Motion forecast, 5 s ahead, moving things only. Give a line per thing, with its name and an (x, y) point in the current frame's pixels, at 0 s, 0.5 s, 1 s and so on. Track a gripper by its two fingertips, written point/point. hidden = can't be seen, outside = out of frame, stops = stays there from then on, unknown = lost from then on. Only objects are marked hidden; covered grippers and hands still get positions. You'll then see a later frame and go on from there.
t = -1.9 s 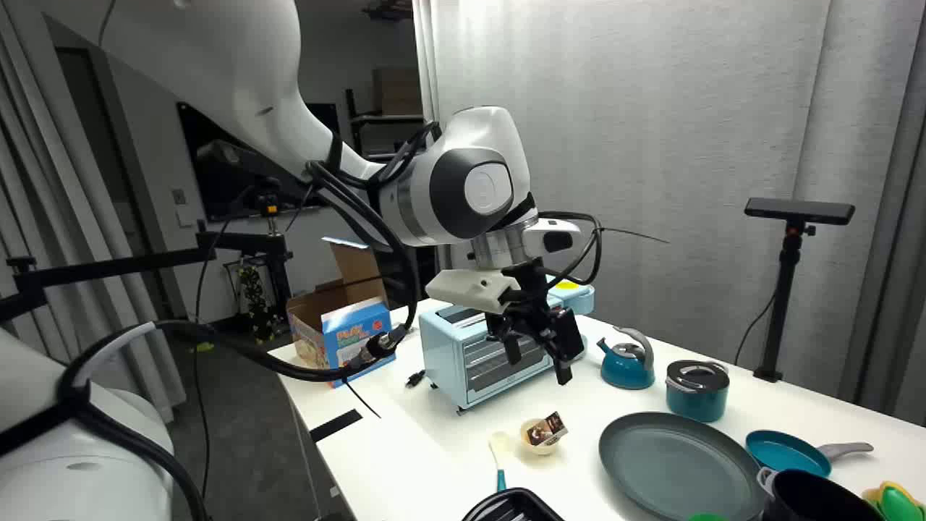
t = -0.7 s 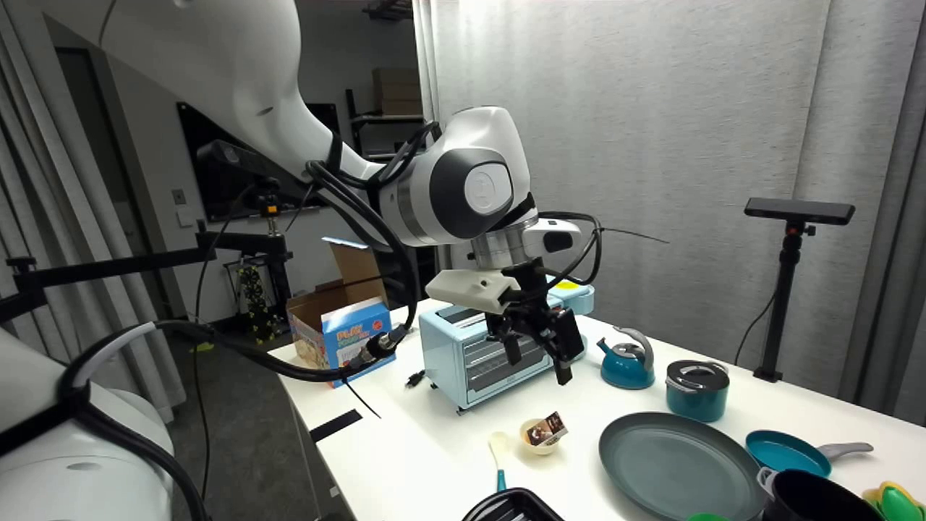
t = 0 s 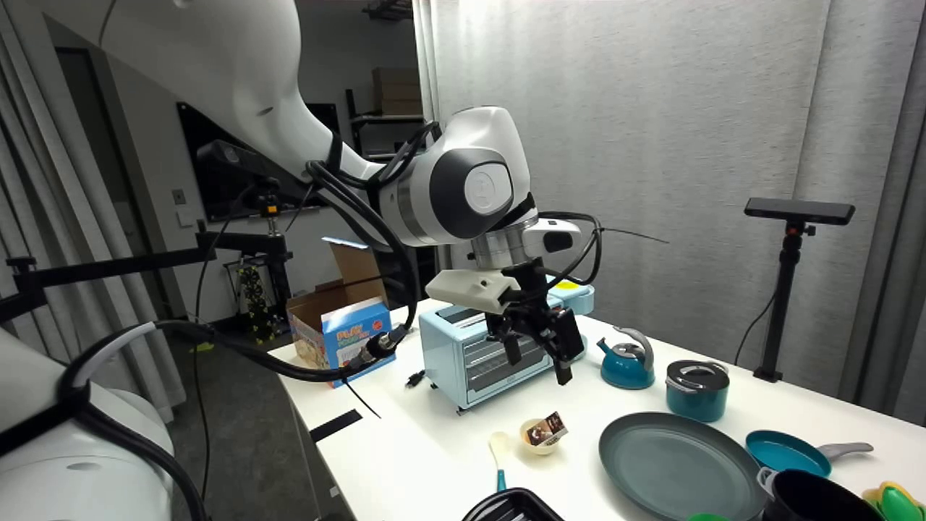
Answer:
gripper: (565, 380)/(519, 363) (569, 388)/(523, 369) (591, 403)/(543, 379) (633, 416)/(582, 388) (671, 441)/(616, 408) (695, 474)/(638, 434) (702, 503)/(645, 459) outside/(653, 480) outside/(655, 498) outside/(660, 507) outside

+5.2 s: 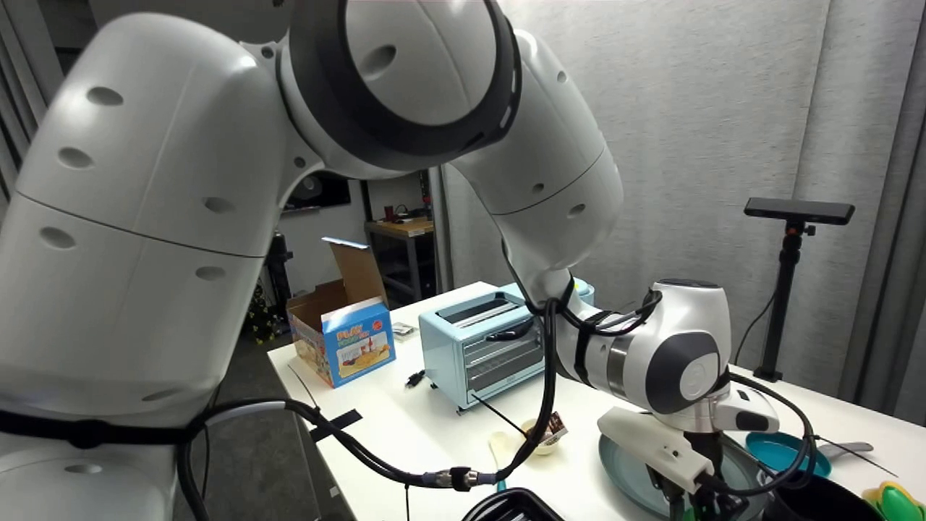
green plastic cup: (706, 520) (708, 515) (717, 504) (726, 489) (748, 493) (788, 509) (805, 517) hidden hidden hidden hidden
small yellow toy: hidden hidden (713, 507) (724, 484) (747, 496) (789, 515) hidden hidden hidden hidden hidden
gripper: outside outside/(684, 520) (698, 509)/(687, 501) (706, 477)/(695, 470) (729, 491)/(718, 482) (768, 520)/(755, 509) outside outside outside outside outside

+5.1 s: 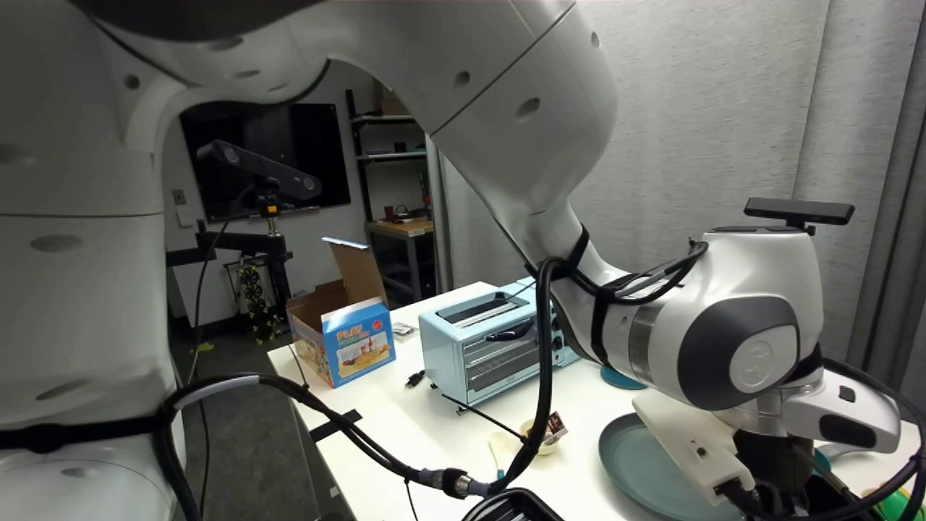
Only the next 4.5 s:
gripper: outside outside outside outside outside/(730, 515) outside/(715, 496) (715, 496)/(662, 449) (665, 449)/(620, 415) (630, 432)/(590, 402) (627, 432)/(587, 402)

